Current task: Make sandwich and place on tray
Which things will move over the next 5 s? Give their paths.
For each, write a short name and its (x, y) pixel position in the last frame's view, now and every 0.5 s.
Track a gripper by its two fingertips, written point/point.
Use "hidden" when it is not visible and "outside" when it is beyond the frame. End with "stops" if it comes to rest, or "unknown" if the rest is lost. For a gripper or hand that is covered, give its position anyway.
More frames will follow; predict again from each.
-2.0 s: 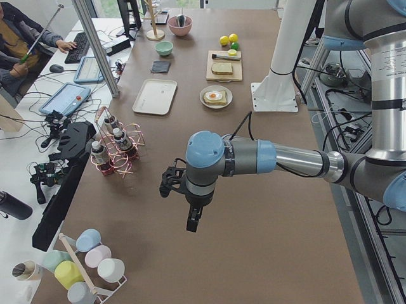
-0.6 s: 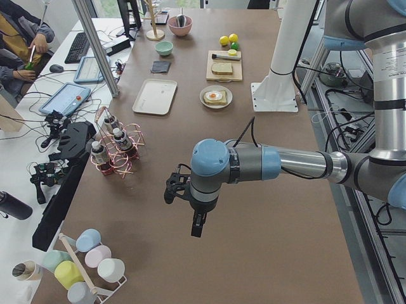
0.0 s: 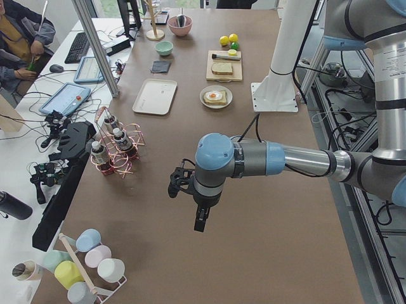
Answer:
robot's left gripper: (200, 228)/(206, 203) (201, 226)/(207, 202) (202, 222)/(205, 197) (199, 219)/(203, 194) (195, 213)/(198, 189) stops
robot's right gripper: (209, 6)/(206, 1) (209, 11)/(207, 6) (211, 25)/(210, 20) (214, 42)/(214, 38) (220, 55)/(220, 50) (221, 64)/(221, 59) (221, 67)/(221, 62) (221, 67)/(221, 63) (221, 67)/(221, 64) (221, 65)/(221, 65) (219, 61)/(219, 61)

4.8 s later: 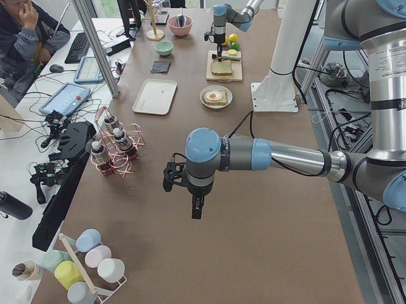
plain bread slice: (221, 67) (220, 69) (220, 72) (218, 77) (218, 85) (218, 89) (218, 93) (218, 93) (218, 94) hidden hidden
robot's left gripper: (197, 215)/(200, 191) (196, 215)/(200, 191) (196, 215)/(200, 191) (197, 215)/(200, 191) (201, 215)/(203, 191) (201, 214)/(204, 191) (201, 214)/(204, 191) (201, 214)/(204, 190) (201, 208)/(203, 184) (196, 182)/(197, 161) (195, 138)/(196, 121)
robot's right gripper: (220, 63)/(220, 63) (217, 58)/(217, 58) (215, 60)/(215, 60) (218, 72)/(218, 72) (215, 80)/(215, 80) (215, 86)/(215, 86) (216, 87)/(216, 87) (215, 87)/(216, 86) (211, 84)/(212, 81) (204, 73)/(205, 70) (198, 61)/(199, 59)

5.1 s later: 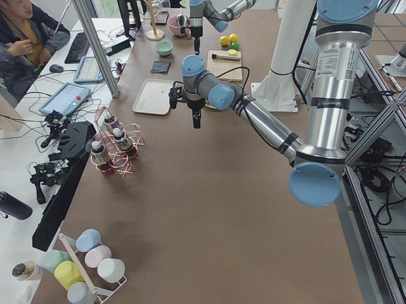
plain bread slice: hidden hidden (218, 94) (218, 94) (218, 94) (218, 93) (218, 90) (207, 87) (189, 85) (167, 85) (156, 86)
round white plate: (216, 97) (216, 97) (216, 97) (216, 97) (216, 97) (216, 96) (216, 93) (205, 90) (187, 89) (165, 88) (154, 89)
bread slice with fried egg: hidden hidden (215, 98) (215, 98) (215, 98) (215, 97) (215, 94) (204, 91) (187, 89) (164, 88) (154, 89)
robot's left gripper: (197, 128)/(198, 112) (209, 111)/(208, 97) (214, 112)/(214, 101) (219, 112)/(218, 104) (218, 113)/(218, 106) (220, 112)/(219, 107) (219, 106)/(219, 105) (210, 101)/(210, 100) (193, 99)/(193, 99) (170, 99)/(170, 99) (155, 100)/(155, 100)
robot's right gripper: (198, 59)/(198, 55) (198, 46)/(198, 41) (197, 36)/(197, 31) (198, 33)/(197, 28) (198, 32)/(197, 27) (198, 32)/(197, 27) (197, 31)/(197, 26) (197, 30)/(197, 25) (198, 28)/(198, 24) stops

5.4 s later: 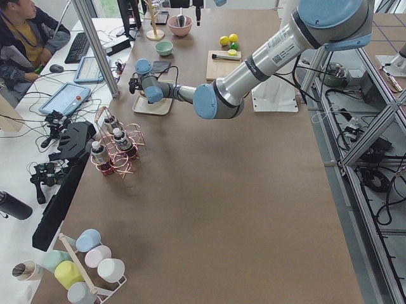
robot's left gripper: (153, 103)/(153, 103) (153, 104)/(153, 102) (153, 104)/(153, 94) (163, 104)/(162, 92) (173, 115)/(174, 102) (181, 143)/(187, 128) (182, 173)/(191, 156) (194, 212)/(203, 192) (198, 223)/(206, 201) stops
robot's right gripper: (199, 27)/(199, 22) (200, 26)/(199, 22) (200, 27)/(199, 23) (200, 27)/(199, 22) (199, 24)/(198, 19) (199, 20)/(198, 15) (201, 16)/(200, 11) (201, 14)/(200, 9) (201, 13)/(200, 8) stops

